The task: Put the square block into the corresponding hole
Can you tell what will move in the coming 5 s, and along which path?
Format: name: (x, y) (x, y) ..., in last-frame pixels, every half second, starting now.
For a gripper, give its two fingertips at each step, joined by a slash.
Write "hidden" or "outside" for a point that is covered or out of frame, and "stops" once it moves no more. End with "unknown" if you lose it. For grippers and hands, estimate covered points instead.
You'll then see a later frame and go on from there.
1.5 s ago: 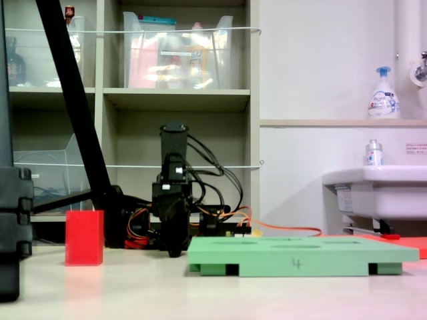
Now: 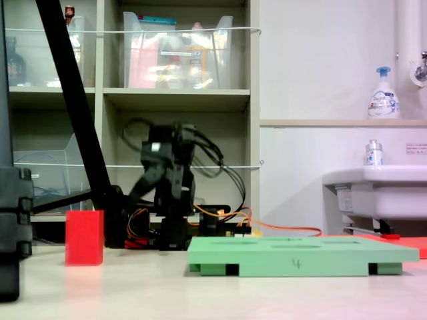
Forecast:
red square block: (84, 238) (84, 238) (84, 238) (84, 238) (85, 238) (90, 235) (114, 231) (196, 223) (278, 214) (319, 211) (336, 217)
black robot gripper: (125, 209)/(177, 199) (98, 206)/(158, 208) (70, 203)/(139, 218) (45, 202)/(122, 229) (38, 217)/(116, 242) (62, 238)/(113, 240) (96, 234)/(136, 235) (177, 226)/(217, 225) (258, 219)/(298, 215) (299, 217)/(339, 211) (314, 225)/(354, 216)

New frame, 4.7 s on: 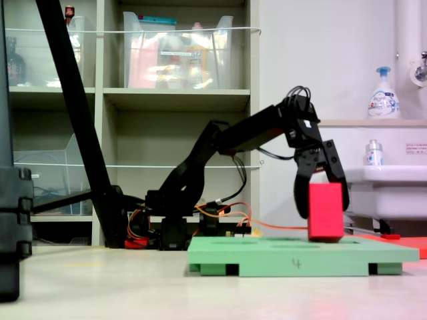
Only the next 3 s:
red square block: (326, 212) (339, 220) (342, 227) (341, 234) (340, 239) stops
black robot gripper: (304, 218)/(344, 211) (318, 229)/(358, 219) (322, 235)/(362, 225) (296, 211)/(361, 215) (281, 196)/(360, 208) outside (167, 167)/(175, 171)

